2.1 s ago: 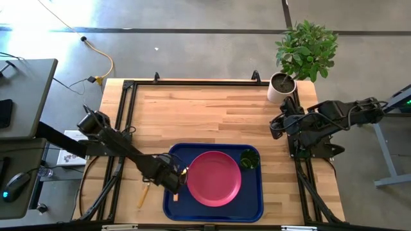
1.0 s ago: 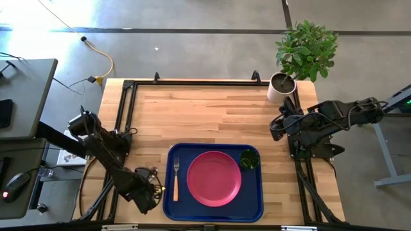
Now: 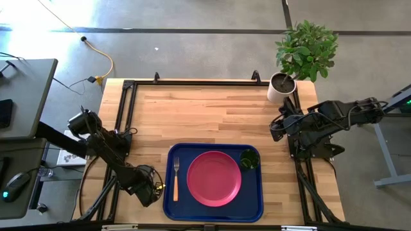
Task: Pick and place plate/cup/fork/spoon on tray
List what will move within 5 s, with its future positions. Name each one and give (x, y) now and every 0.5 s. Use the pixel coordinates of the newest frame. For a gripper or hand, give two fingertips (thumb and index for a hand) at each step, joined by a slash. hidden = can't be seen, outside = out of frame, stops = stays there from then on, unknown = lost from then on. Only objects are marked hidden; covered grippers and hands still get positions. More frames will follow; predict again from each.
spoon with orange handle: (147, 187) (147, 187) (151, 187) (158, 185) (170, 180) (180, 177) (184, 180) (182, 181) (181, 180) (182, 179) (184, 178)
robot's left gripper: (145, 189)/(147, 190) (148, 190)/(150, 190) (151, 190)/(153, 190) (156, 189)/(158, 190) (170, 183)/(172, 183) (179, 180)/(180, 180) (186, 185)/(187, 185) (182, 185)/(183, 185) (180, 183)/(182, 182) (182, 181)/(184, 181) (183, 181)/(185, 181)

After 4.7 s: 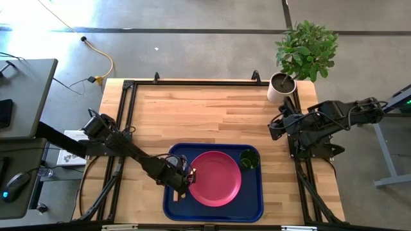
robot's left gripper: (183, 180)/(184, 180) (184, 181)/(186, 181) (183, 182)/(186, 182) (182, 182)/(186, 182) (181, 182)/(185, 181) (181, 181)/(185, 180) (181, 181)/(185, 180) (179, 180)/(182, 179) (177, 178)/(181, 178) (177, 164)/(180, 164) (176, 132)/(178, 134)
robot's right gripper: (268, 125)/(271, 124) (268, 126)/(271, 124) (268, 126)/(271, 124) (268, 126)/(271, 124) (268, 126)/(271, 124) (268, 126)/(271, 124) (268, 126)/(271, 124) (268, 127)/(271, 125) (268, 127)/(271, 125) (267, 128)/(269, 126) (260, 127)/(262, 126)

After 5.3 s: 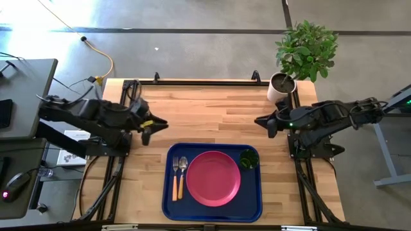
robot's left gripper: (168, 123)/(169, 126) (161, 129)/(161, 133) (162, 143)/(161, 147) (164, 147)/(162, 151) stops
robot's right gripper: (256, 121)/(257, 119) (253, 110)/(254, 109) (254, 108)/(255, 107) (254, 108)/(255, 107) (264, 102)/(265, 100) (287, 94)/(287, 92) (273, 114)/(273, 112) (264, 126)/(263, 124) (260, 132)/(260, 129) stops

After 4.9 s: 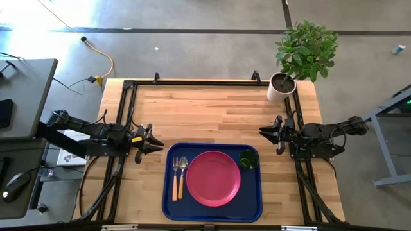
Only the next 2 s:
human hand: outside outside (6, 176)/(18, 175) (4, 183)/(16, 179) (3, 189)/(13, 183)

